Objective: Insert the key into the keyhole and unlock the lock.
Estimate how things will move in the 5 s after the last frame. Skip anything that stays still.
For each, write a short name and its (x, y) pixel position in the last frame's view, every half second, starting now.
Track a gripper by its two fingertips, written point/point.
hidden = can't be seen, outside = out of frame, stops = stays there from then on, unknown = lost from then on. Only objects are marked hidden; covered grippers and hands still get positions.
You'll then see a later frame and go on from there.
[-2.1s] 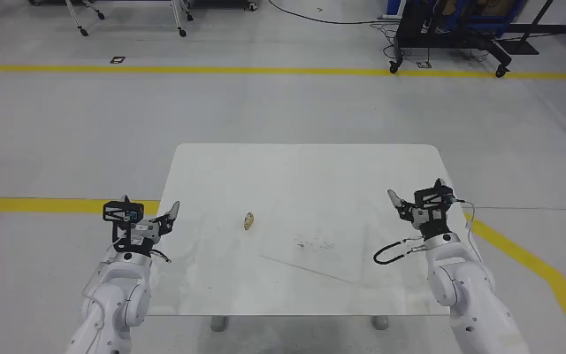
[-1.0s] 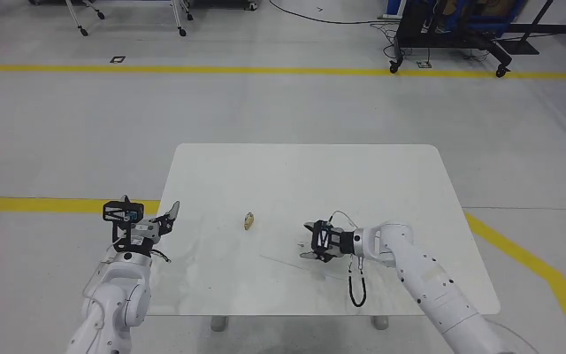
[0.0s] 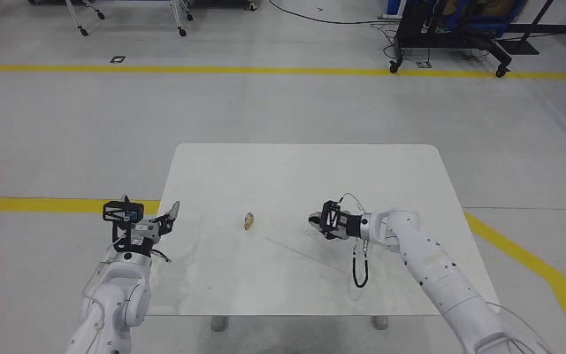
small silver key: (310, 221) (312, 213) (312, 207) (310, 201) (307, 196) (300, 198) (291, 201) (285, 204) (285, 204) (282, 206) (274, 215)
robot's left gripper: (127, 197)/(184, 204) (127, 197)/(184, 204) (127, 198)/(184, 204) (177, 188)/(219, 201) (201, 186)/(236, 199) (238, 200)/(249, 214) (266, 202)/(273, 215) (280, 204)/(284, 210) (286, 205)/(286, 206) (280, 200)/(280, 200) (272, 214)/(272, 214)
robot's right gripper: (308, 222)/(308, 222) (309, 216)/(309, 216) (314, 201)/(314, 200) (314, 192)/(314, 191) (312, 189)/(312, 189) (306, 187)/(306, 187) (299, 190)/(299, 190) (290, 196)/(290, 196) (287, 200)/(287, 200) (289, 201)/(287, 199) (288, 218)/(285, 207)

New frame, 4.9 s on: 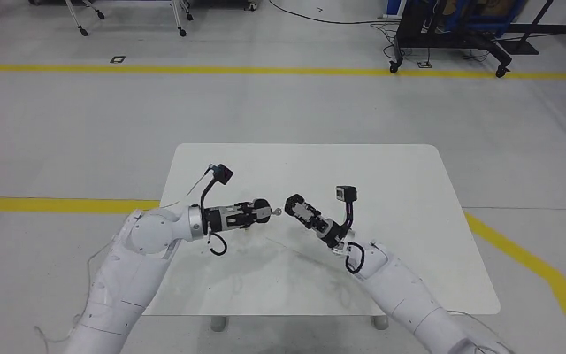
small silver key: (274, 212) (275, 226) (277, 228) (291, 219) (302, 212) (303, 212) stops
brass padlock: (249, 221) hidden hidden hidden (249, 221) (249, 221) (249, 220) (250, 217) (254, 213) (261, 208) (266, 204)
robot's left gripper: (273, 210)/(273, 210) (274, 223)/(274, 223) (276, 225)/(276, 225) (259, 209)/(270, 217) (225, 207)/(258, 232) (235, 212)/(257, 230) (248, 216)/(253, 221) (250, 213)/(250, 213) (258, 208)/(258, 208) (264, 203)/(264, 203) (264, 201)/(265, 200)
robot's right gripper: (296, 207)/(288, 201) (279, 238)/(279, 223) (277, 228)/(277, 228) (284, 225)/(284, 225) (304, 214)/(304, 214) stops

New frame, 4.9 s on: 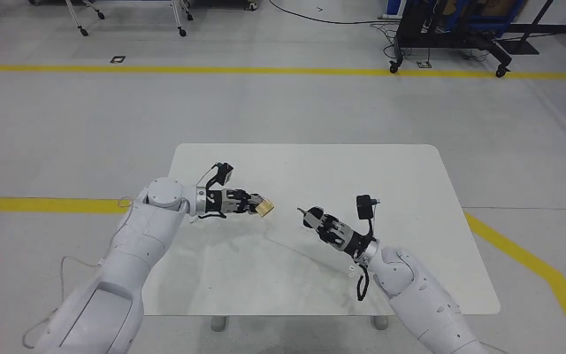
small silver key: (303, 212) (321, 204) (322, 201) (323, 199) (319, 196) (307, 193) (304, 192) (299, 201) (301, 211) (302, 219) (300, 219)
brass padlock: (263, 206) (278, 196) (283, 198) (289, 200) (291, 202) stops
robot's left gripper: (264, 201)/(264, 200) (280, 191)/(280, 191) (291, 189)/(291, 189) (291, 189)/(291, 189) (299, 204)/(299, 203) (297, 200)/(297, 200) stops
robot's right gripper: (304, 214)/(304, 214) (322, 205)/(322, 205) (329, 206)/(329, 206) (319, 214)/(319, 214) (313, 187)/(313, 188) (300, 194)/(300, 194) (305, 194)/(305, 194) (299, 205)/(299, 205) (300, 208)/(300, 209) (303, 223)/(303, 223) (299, 219)/(299, 219)

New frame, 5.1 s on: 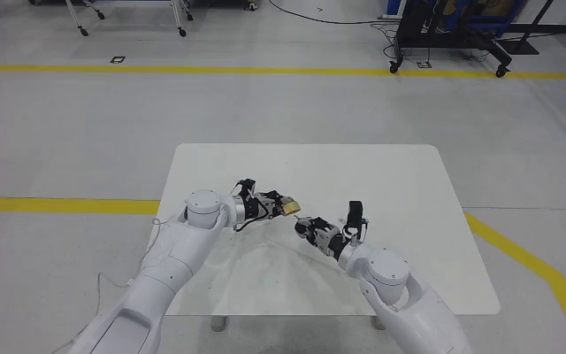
small silver key: (299, 219) (299, 214) (297, 214) (294, 211) (295, 204) (296, 205) (295, 204) (294, 203) (295, 203) (297, 203) (303, 200)
brass padlock: (290, 206) (291, 205) (291, 205) (291, 204) (290, 198) (290, 199) (290, 197) (289, 196) (290, 195) (292, 195) (296, 194)
robot's left gripper: (294, 200)/(294, 200) (294, 201)/(294, 200) (294, 201)/(294, 201) (294, 201)/(294, 201) (294, 189)/(294, 189) (294, 197)/(294, 197) (294, 198)/(294, 197) (295, 194)/(295, 194) (295, 185)/(295, 185) stops
robot's right gripper: (298, 219)/(299, 220) (299, 214)/(299, 214) (297, 213)/(297, 214) (295, 204)/(295, 214) (302, 196)/(299, 232) (304, 203)/(298, 234) (294, 203)/(294, 204) (298, 198)/(298, 199) (315, 198)/(295, 231) (297, 201)/(290, 214) (298, 203)/(298, 203)

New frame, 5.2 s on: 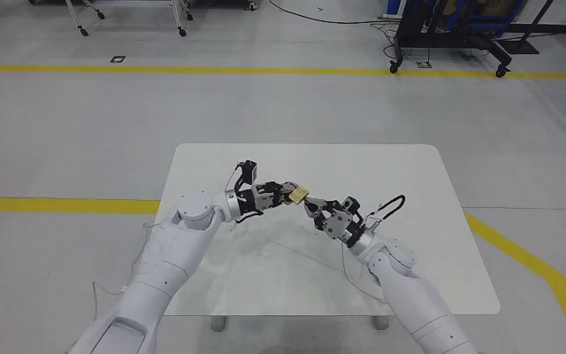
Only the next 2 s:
small silver key: (305, 199) (307, 200) (305, 209) (301, 222) (297, 235)
brass padlock: (297, 193) (299, 193) (298, 200) (296, 213) (294, 225)
robot's left gripper: (298, 187)/(298, 187) (297, 186)/(297, 185) (294, 183)/(294, 183) (293, 191)/(293, 191) (294, 215)/(295, 214)
robot's right gripper: (305, 198)/(305, 198) (308, 200)/(307, 200) (310, 202)/(308, 204) (373, 183)/(346, 213) (385, 184)/(352, 215)

